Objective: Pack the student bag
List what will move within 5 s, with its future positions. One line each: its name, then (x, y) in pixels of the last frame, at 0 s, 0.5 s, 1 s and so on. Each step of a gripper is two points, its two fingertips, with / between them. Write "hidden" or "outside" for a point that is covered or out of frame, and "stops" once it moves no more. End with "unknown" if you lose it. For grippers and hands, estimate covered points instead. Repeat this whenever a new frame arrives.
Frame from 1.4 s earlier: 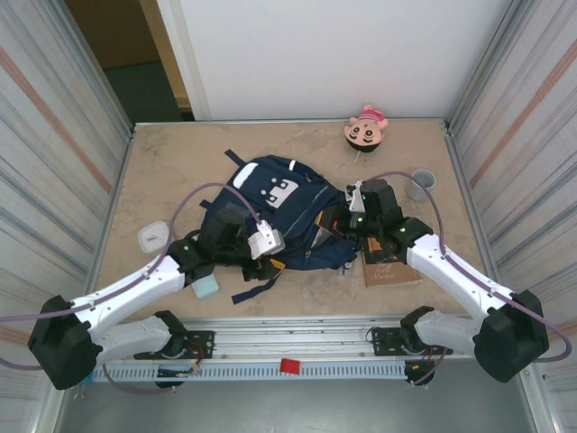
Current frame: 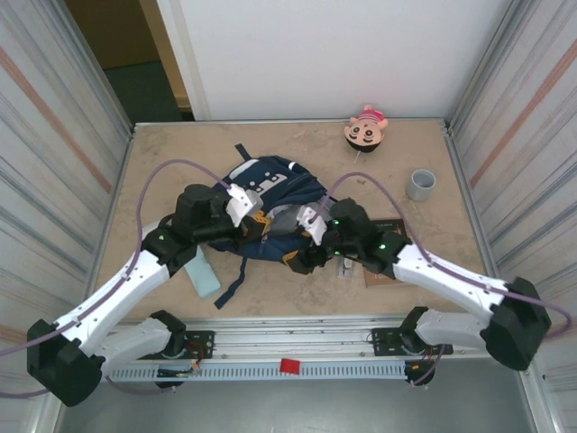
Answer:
navy blue backpack: (272, 210) (271, 211) (270, 213) (269, 213) (274, 211) (278, 210) (280, 208) (280, 208) (277, 212) (270, 215) (262, 218)
robot's left gripper: (269, 218)/(270, 219) (256, 215)/(257, 216) (255, 209)/(259, 214) (243, 209)/(258, 232) (264, 241)/(266, 254) (277, 247)/(277, 248) (284, 248)/(284, 248) (284, 244)/(284, 244) (276, 245)/(277, 245) (280, 236)/(287, 261) (280, 256)/(280, 257)
robot's right gripper: (284, 257)/(295, 233) (277, 250)/(277, 249) (275, 251)/(276, 249) (284, 263)/(285, 261) (296, 258)/(297, 256) (299, 251)/(314, 241) (288, 251)/(303, 250) (299, 240)/(302, 240) (330, 235)/(332, 235) (318, 242)/(318, 242) (300, 240)/(313, 243)

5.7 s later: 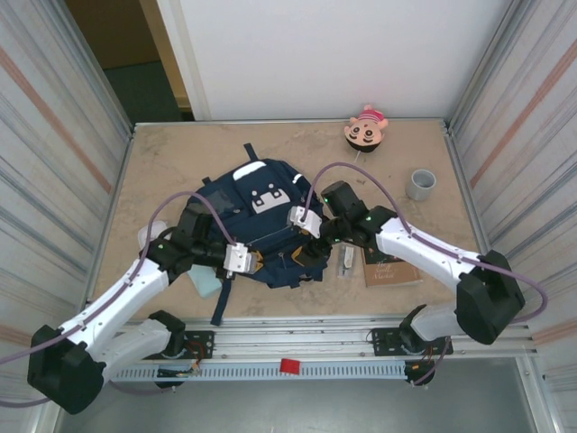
navy blue backpack: (260, 223) (264, 218) (268, 216) (266, 216) (267, 216) (272, 219) (279, 219) (287, 216) (281, 213) (274, 214) (273, 215)
robot's left gripper: (262, 260)/(262, 261) (260, 242)/(261, 248) (241, 217)/(255, 230) (257, 259)/(274, 264) (263, 256)/(264, 256) (245, 260)/(246, 260) (260, 255)/(261, 256) (232, 239)/(233, 240) (207, 214)/(225, 212) (193, 192)/(218, 198) (272, 205)/(293, 218)
robot's right gripper: (292, 255)/(296, 234) (291, 242)/(291, 242) (283, 243)/(283, 243) (279, 244)/(279, 244) (282, 242)/(282, 241) (299, 239)/(300, 233) (268, 257)/(269, 242) (287, 243)/(287, 242) (269, 234)/(269, 233) (245, 222)/(255, 202) (374, 206)/(394, 214)

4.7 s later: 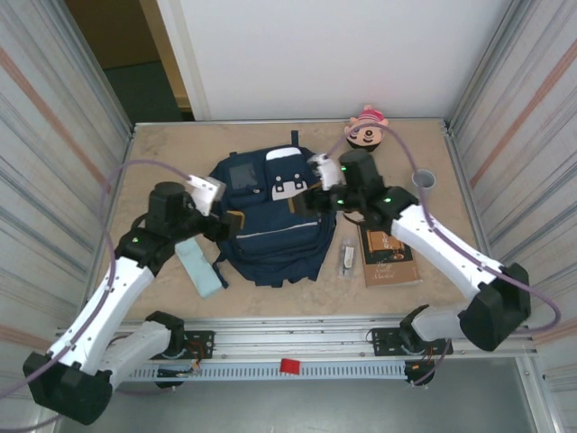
small item in clear packet: (347, 259) (347, 259) (347, 259) (339, 251) (337, 249) stops
robot's left gripper: (217, 200)/(241, 213) (318, 209)/(339, 215) (364, 256)/(385, 258) (350, 247)/(372, 248) (359, 247)/(382, 249) (360, 250)/(382, 252) (361, 246)/(381, 244) (369, 232)/(386, 229) (364, 232)/(381, 231) (357, 234)/(375, 234) (361, 237)/(373, 238)
robot's right gripper: (290, 202)/(306, 194) (407, 219)/(425, 232) (405, 243)/(420, 256) (399, 241)/(414, 255) (397, 237)/(411, 249) (399, 247)/(408, 256) (401, 250)/(405, 254) (398, 249)/(401, 253) stops

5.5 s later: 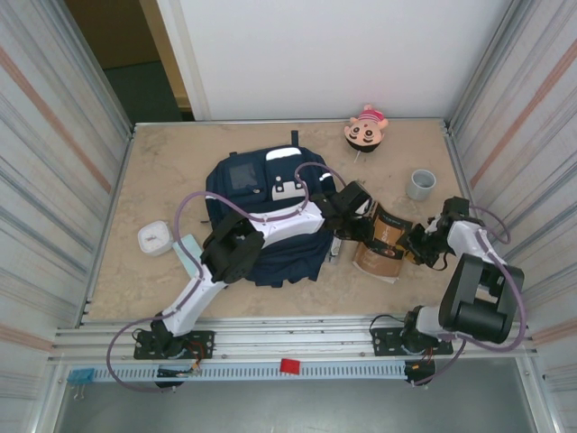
brown and black book: (382, 244) (362, 203) (342, 163) (335, 162) (351, 162) (380, 176) (371, 195) (366, 200) (341, 219) (316, 226) (296, 212)
robot's left gripper: (370, 235)/(373, 235) (338, 170)/(341, 169) (327, 165)/(329, 163) (324, 164)/(325, 161) (321, 166)/(322, 162) (270, 186)/(292, 192) (289, 218)/(303, 241) (293, 223)/(297, 230) (290, 173)/(291, 174) (290, 166)/(291, 166) (291, 164)/(292, 164)
robot's right gripper: (398, 245)/(404, 253) (398, 194)/(413, 209) (339, 185)/(345, 206) (349, 167)/(348, 186) (352, 172)/(352, 174) (390, 190)/(391, 192) (384, 202)/(386, 204) (384, 203)/(386, 205) (380, 220)/(382, 222) (330, 235)/(331, 236) (308, 215)/(309, 217)

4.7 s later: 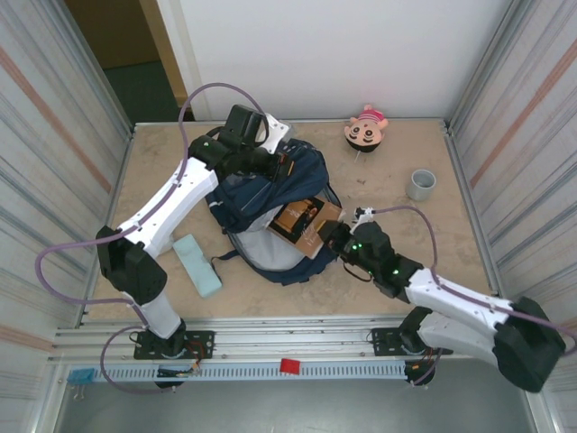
navy blue backpack: (274, 211) (274, 210) (274, 208) (274, 208) (274, 208) (274, 208) (289, 201) (301, 197) (302, 198) (300, 198) (297, 200)
brown and black book: (306, 223) (289, 204) hidden (283, 194) (283, 194) (283, 194) (287, 191) (292, 189) (294, 189) hidden hidden
small item in clear packet: (335, 247) hidden (335, 247) (335, 247) hidden hidden (368, 237) stops
robot's left gripper: (290, 163)/(291, 164) (293, 164)/(294, 165) (293, 160)/(294, 161) (288, 159)/(289, 160) (290, 160)/(291, 161) (294, 163)/(294, 163) (249, 168)/(265, 171) (239, 224)/(254, 227) (258, 230)/(267, 232) (268, 232)/(269, 233) (258, 234)/(259, 234)
robot's right gripper: (317, 227)/(319, 229) (298, 201)/(299, 203) (280, 189)/(284, 196) (296, 205)/(304, 220) (276, 224)/(290, 230) (264, 214)/(273, 216) (295, 195)/(295, 196) (301, 176)/(302, 176) (299, 174)/(299, 174) (300, 172)/(300, 172) (298, 178)/(307, 184)

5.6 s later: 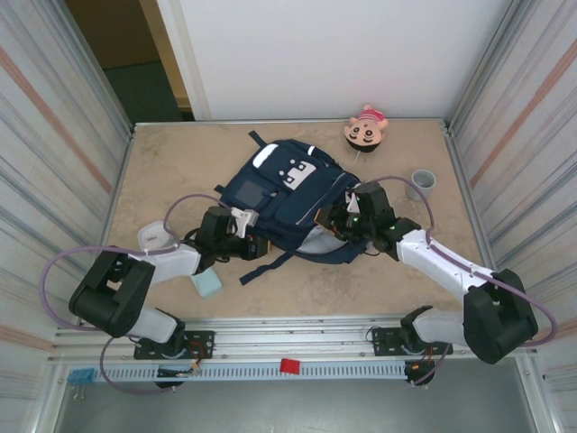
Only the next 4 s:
robot's left gripper: (266, 243)/(271, 244) (268, 243)/(269, 243) (265, 246)/(265, 246) (264, 246)/(264, 246) (284, 249)/(285, 250) (301, 250)/(301, 250) (309, 250)/(316, 254) (268, 223)/(278, 244) (280, 236)/(283, 254)
robot's right gripper: (315, 219)/(321, 224) (313, 216)/(315, 218) (318, 215)/(333, 227) (334, 224)/(351, 239) (320, 223)/(328, 230) (315, 223)/(322, 229) stops

